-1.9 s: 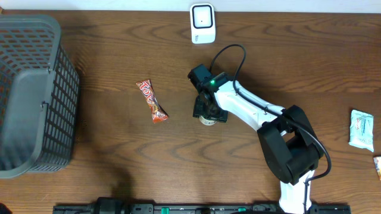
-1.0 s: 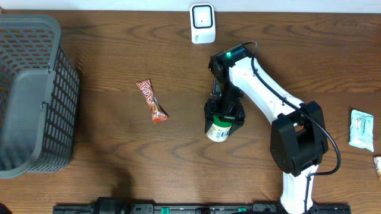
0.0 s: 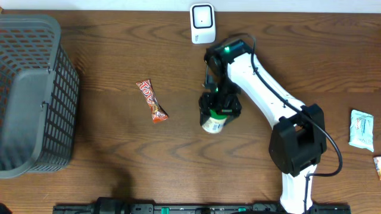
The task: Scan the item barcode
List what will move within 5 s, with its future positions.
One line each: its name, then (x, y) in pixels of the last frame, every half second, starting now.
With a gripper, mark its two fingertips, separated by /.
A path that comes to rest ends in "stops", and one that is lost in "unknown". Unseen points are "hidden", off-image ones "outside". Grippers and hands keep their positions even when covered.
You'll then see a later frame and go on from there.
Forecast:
white jar with green lid: (215, 121) hidden hidden hidden hidden hidden (295, 80) (336, 107) (373, 133) hidden hidden
pale teal wipes packet: (361, 130) (361, 130) (361, 130) (361, 130) (361, 130) (361, 130) (361, 130) (361, 130) (369, 153) (371, 156) (373, 158)
small orange and white packet: (379, 167) (379, 167) (379, 167) (379, 167) (379, 167) (379, 167) (379, 167) hidden hidden hidden (380, 185)
robot's right gripper: (203, 124)/(222, 124) (189, 73)/(209, 69) (188, 13)/(209, 11) outside (195, 14)/(212, 13) (216, 26)/(235, 21) (284, 77)/(304, 81) (326, 101)/(343, 111) (370, 126)/outside (376, 100)/outside (291, 44)/(320, 54)

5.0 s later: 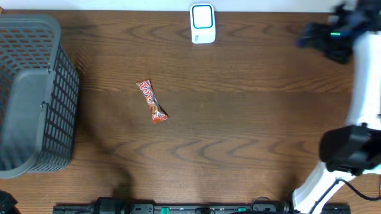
pale teal wipes packet: (373, 158) hidden hidden hidden hidden (374, 161) (374, 161) (374, 161) (374, 161) (375, 155) (370, 144)
robot's right gripper: (291, 44)/(320, 54) (257, 81)/(258, 81) (293, 99)/(293, 99) (341, 168)/(341, 168) (365, 185)/(365, 185) (380, 213)/(380, 213) outside outside outside outside outside

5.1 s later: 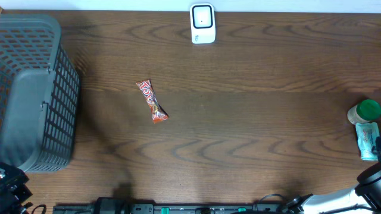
red-orange snack bar: (152, 102) (152, 102) (152, 102) (152, 102) (152, 102) (152, 102) (158, 104) (171, 109) (184, 114) (208, 108) (210, 105)
robot's right gripper: outside outside outside (254, 39)/(276, 50) (147, 103)/(171, 96) (142, 101)/(165, 92) (141, 104)/(161, 95) (153, 102)/(153, 102) (181, 115)/(181, 115) (203, 107)/(203, 107) (206, 105)/(206, 105)

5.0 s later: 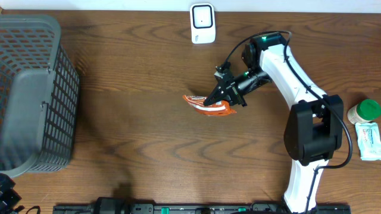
white jar with green lid: (364, 112) (364, 112) (364, 112) (364, 112) (364, 112) (364, 112) (364, 112) (364, 112) (364, 112) (365, 115) (369, 130)
red-orange snack bar: (210, 105) (211, 104) (225, 99) (231, 97) (220, 67) (213, 22) (213, 31) (229, 42) (312, 66) (368, 95) (365, 108)
robot's right gripper: (206, 105)/(206, 105) (207, 103)/(207, 103) (220, 98)/(220, 98) (232, 103)/(232, 103) (217, 63)/(217, 63) (207, 16)/(207, 16) (210, 29)/(210, 29) (222, 41)/(222, 41) (354, 49)/(354, 49) (375, 94)/(375, 94) (379, 83)/outside

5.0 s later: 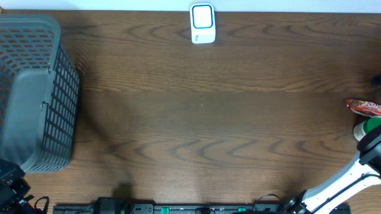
robot's right gripper: (379, 83)/outside outside (377, 68)/outside (327, 94)/(364, 97) (293, 107)/(323, 109) (291, 105)/(312, 113) (293, 109)/(313, 119) (284, 123)/(316, 123) (291, 119)/(328, 116) (279, 118)/(311, 117) (278, 120)/(309, 122)

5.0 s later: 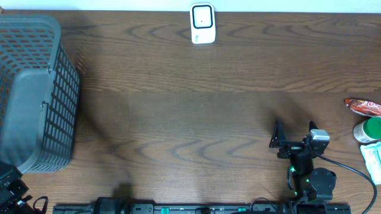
robot's left gripper: outside outside outside/(3, 129) (19, 153)/(46, 128) (63, 124)/(91, 111) (82, 127)/(109, 116) (90, 126)/(120, 118) stops

